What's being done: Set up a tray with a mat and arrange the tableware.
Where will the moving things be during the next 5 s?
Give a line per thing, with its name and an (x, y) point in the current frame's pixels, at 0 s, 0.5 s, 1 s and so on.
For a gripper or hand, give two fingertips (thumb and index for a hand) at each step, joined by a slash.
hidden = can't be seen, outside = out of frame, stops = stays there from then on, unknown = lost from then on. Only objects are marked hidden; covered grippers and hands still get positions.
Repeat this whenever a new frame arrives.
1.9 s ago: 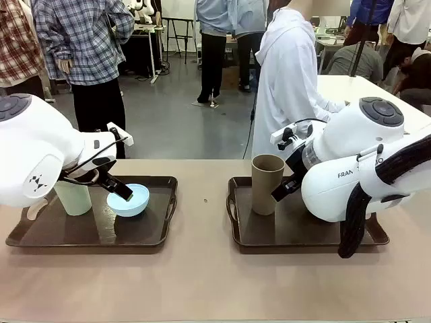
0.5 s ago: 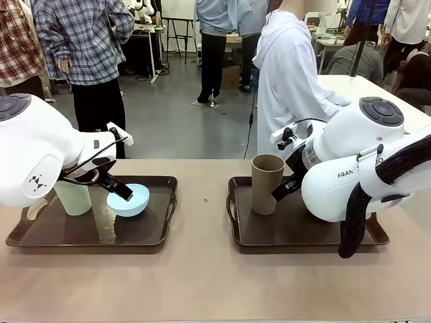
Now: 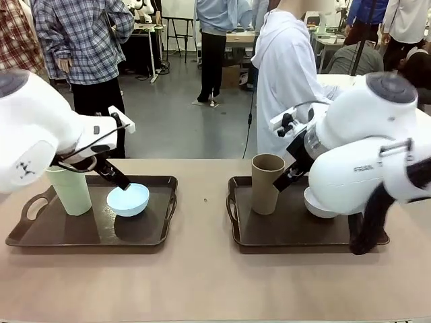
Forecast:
teal cloth mat: hidden hidden (345, 96) (345, 99) (335, 106) (296, 111) (238, 114) (184, 114) (151, 117) (132, 127) (121, 137)
hand on the left: outside outside (357, 96)/(360, 102) (352, 99)/(356, 105) (328, 101)/(332, 107) (281, 101)/(282, 107) (220, 101)/(218, 107) (170, 99)/(164, 103) (142, 100)/(136, 104) (121, 110)/(114, 114) (103, 121)/(96, 124)
hand on the right: outside outside (345, 85)/(352, 88) (345, 86)/(352, 90) (338, 92)/(344, 96) (305, 99)/(310, 103) (256, 105)/(259, 112) (204, 108)/(206, 116) (169, 114)/(170, 121) (150, 127)/(152, 134) (144, 132)/(148, 140)
robot's left gripper: (126, 186)/(103, 168) (106, 171)/(79, 151) (105, 175)/(78, 159) (61, 159)/(35, 160) outside outside outside stops
robot's right gripper: (302, 167)/(278, 185) (342, 142)/(310, 162) (342, 150)/(312, 166) (400, 154)/(372, 149) (415, 167)/(399, 147) (405, 173)/(388, 153) (410, 173)/(392, 152) stops

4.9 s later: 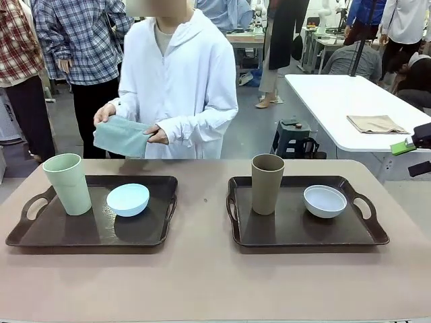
teal cloth mat: (123, 137) (116, 138) (110, 140) (105, 140) (110, 139) (115, 138) (121, 133) (128, 115) (132, 114) (133, 125) (132, 133)
hand on the left: (105, 120)/(98, 124) (95, 122)/(88, 126) (85, 124)/(78, 129) (80, 126)/(73, 130) (85, 126)/(78, 130) (93, 121)/(86, 125) (103, 112)/(96, 115) (117, 92)/(117, 97) (122, 88)/(124, 94) (117, 98)/(115, 104) (119, 103)/(114, 110)
hand on the right: (144, 133)/(148, 140) (141, 132)/(145, 139) (139, 132)/(142, 139) (134, 131)/(138, 138) (138, 129)/(141, 135) (145, 131)/(149, 138) (150, 131)/(153, 139) (147, 115)/(139, 131) (144, 108)/(136, 121) (143, 105)/(140, 113) (143, 101)/(141, 108)
robot's left gripper: outside outside outside outside outside outside outside outside outside outside (0, 151)/outside
robot's right gripper: (409, 172)/(392, 152) (409, 173)/(392, 152) (409, 173)/(392, 152) (409, 173)/(392, 152) (409, 173)/(392, 152) (409, 173)/(392, 152) (392, 171)/(371, 152) (313, 143)/(282, 127) (281, 136)/(248, 123) (280, 138)/(246, 126) (215, 165)/(181, 157)

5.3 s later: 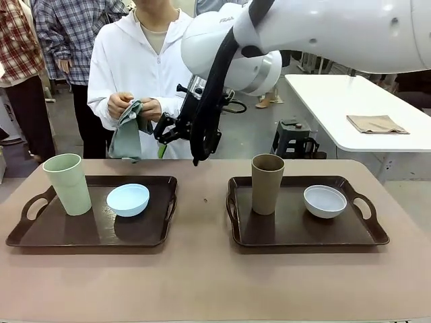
teal cloth mat: (128, 133) (142, 133) (139, 132) (140, 134) (138, 135) (140, 131) (128, 129) (121, 127) (126, 128) (130, 130) (132, 131)
hand on the left: (132, 99)/(129, 106) (138, 96)/(131, 106) (135, 96)/(131, 104) (130, 100)/(126, 105) (103, 99)/(100, 103) (84, 93)/(79, 98) (91, 81)/(83, 85) (106, 79)/(99, 83) (120, 82)/(115, 87) (127, 85)/(121, 90) (128, 88)/(122, 94)
hand on the right: (141, 100)/(139, 108) (140, 97)/(137, 104) (139, 97)/(140, 105) (143, 102)/(140, 108) outside (203, 123)/(200, 129) (195, 131)/(193, 135) outside (138, 90)/(131, 95) (137, 90)/(130, 94) outside
robot's left gripper: outside/(6, 139) outside/(2, 137) (20, 155)/(39, 136) (38, 157)/(57, 140) (38, 157)/(58, 140) (28, 166)/(51, 150) (6, 184)/(35, 165) (24, 181)/(45, 162) (41, 178)/(57, 159) (51, 176)/(65, 157) (55, 181)/(70, 163)
robot's right gripper: (194, 164)/(162, 156) (195, 167)/(162, 160) (178, 178)/(146, 175) (167, 182)/(135, 179) (167, 182)/(135, 179) (166, 183)/(134, 180) (164, 190)/(133, 190) (164, 194)/(132, 194) (165, 196)/(134, 196) (164, 193)/(133, 194) (163, 192)/(133, 194)

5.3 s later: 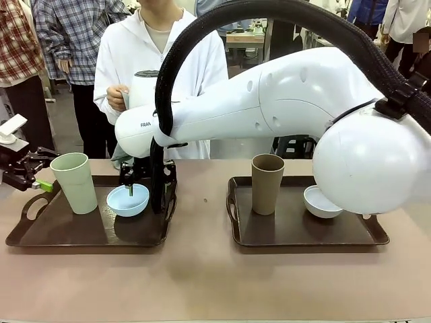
light green cup: (75, 183) (75, 183) (75, 183) (75, 183) (75, 182) (72, 181) (56, 171) (29, 146) (23, 134) (21, 129) (21, 129)
light blue bowl: (128, 200) (128, 200) (128, 200) (128, 200) (128, 200) (125, 200) (121, 183) (117, 155) (115, 149) stops
teal cloth mat: (133, 131) (133, 131) (133, 132) (135, 122) (134, 106) (135, 103) (135, 118) (133, 111) (130, 109) (122, 130) (104, 162)
hand on the left: (128, 90)/(123, 96) (129, 91)/(124, 97) (127, 92)/(122, 98) (117, 82)/(105, 85) (101, 58)/(98, 64) (94, 48)/(97, 57) (79, 58)/(71, 61) (61, 51)/(45, 48) (54, 46)/(43, 44) (51, 86)/(43, 90) (26, 139)/(20, 145)
hand on the right: outside outside outside (168, 82)/(164, 88) (154, 62)/(151, 69) (145, 52)/(142, 59) (174, 89)/(171, 96) (194, 83)/(190, 90) (195, 74)/(189, 79) (189, 106)/(183, 113) (175, 151)/(171, 160)
robot's left gripper: (53, 189)/(72, 171) (53, 190)/(72, 172) (60, 193)/(78, 176) (70, 196)/(87, 178) (82, 192)/(86, 187) (73, 193)/(81, 184) (61, 194)/(77, 178) (19, 158)/(42, 140) (9, 146)/(33, 126) stops
robot's right gripper: (163, 191)/(133, 193) (163, 193)/(132, 195) (162, 197)/(132, 200) (160, 198)/(134, 200) (156, 200)/(138, 201) (147, 201)/(144, 201) (144, 192)/(143, 192) (143, 154)/(141, 154) (141, 149)/(139, 149) stops

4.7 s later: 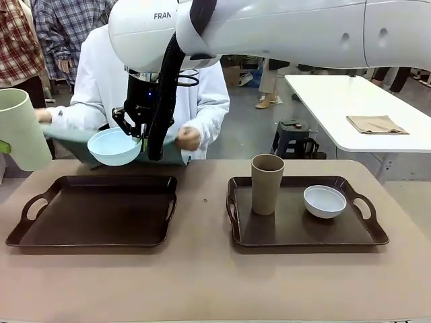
light green cup: (21, 129) (21, 129) (21, 129) (21, 129) (21, 129) (21, 129) (21, 129) (28, 143) (42, 161) (49, 169) (55, 174)
light blue bowl: (114, 146) (114, 146) (114, 146) (114, 146) (114, 146) (114, 146) (114, 146) (119, 155) (119, 174) (118, 183) (119, 187)
teal cloth mat: (118, 145) (94, 174) (86, 202) (89, 211) (91, 219) (92, 223) stops
hand on the left: (50, 114)/(44, 121) (9, 156)/(3, 161) (4, 183)/(0, 195) (28, 178)/(22, 186) (52, 173)/(43, 177) outside outside outside outside outside outside
hand on the right: (184, 131)/(178, 138) (169, 164)/(166, 174) (158, 201)/(156, 209) (166, 188)/(166, 195) (173, 176)/(176, 181) (182, 162)/(183, 167) (192, 146)/(189, 155) outside outside outside outside
robot's left gripper: (11, 149)/(35, 129) (11, 149)/(35, 129) (11, 149)/(35, 129) (11, 149)/(35, 129) (11, 149)/(35, 129) (11, 149)/(35, 129) (11, 149)/(35, 129) (16, 156)/(39, 136) (41, 181)/(60, 163) (45, 183)/(63, 166) (54, 191)/(70, 174)
robot's right gripper: (141, 149)/(139, 149) (141, 149)/(139, 149) (141, 149)/(139, 149) (141, 149)/(139, 149) (141, 149)/(139, 149) (141, 149)/(139, 149) (141, 149)/(139, 149) (143, 151)/(141, 151) (144, 181)/(142, 181) (141, 184)/(139, 184) (141, 190)/(139, 190)

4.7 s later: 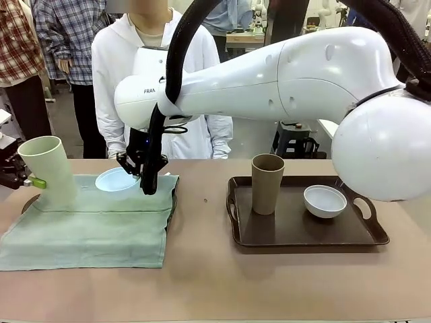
light green cup: (49, 170) (59, 176) (65, 179) (70, 182) stops
light blue bowl: (118, 183) (121, 190) (123, 193) (126, 196) stops
beige cloth mat: hidden hidden hidden hidden hidden hidden (377, 124) (377, 124) (369, 122) (361, 120) (350, 117)
hand on the left: outside outside outside outside outside outside (361, 122)/(365, 130) (376, 126)/(380, 131) (370, 114)/(374, 120) (363, 102)/(368, 109) (353, 91)/(358, 99)
robot's left gripper: (47, 186)/(65, 169) (57, 192)/(74, 175) (65, 194)/(80, 177) (68, 199)/(84, 180) (66, 199)/(84, 179) (55, 196)/(73, 178) (33, 187)/(50, 173) (18, 178)/(26, 166) (11, 161)/(10, 154) (26, 141)/(9, 124) (25, 145)/(10, 130)
robot's right gripper: (141, 186)/(139, 185) (142, 191)/(140, 191) (145, 197)/(144, 197) (151, 198)/(142, 198) (160, 195)/(135, 195) (158, 185)/(131, 186) (165, 177)/(136, 178) (182, 171)/(152, 174) (200, 164)/(169, 168) (210, 159)/(178, 162) (209, 160)/(177, 163)

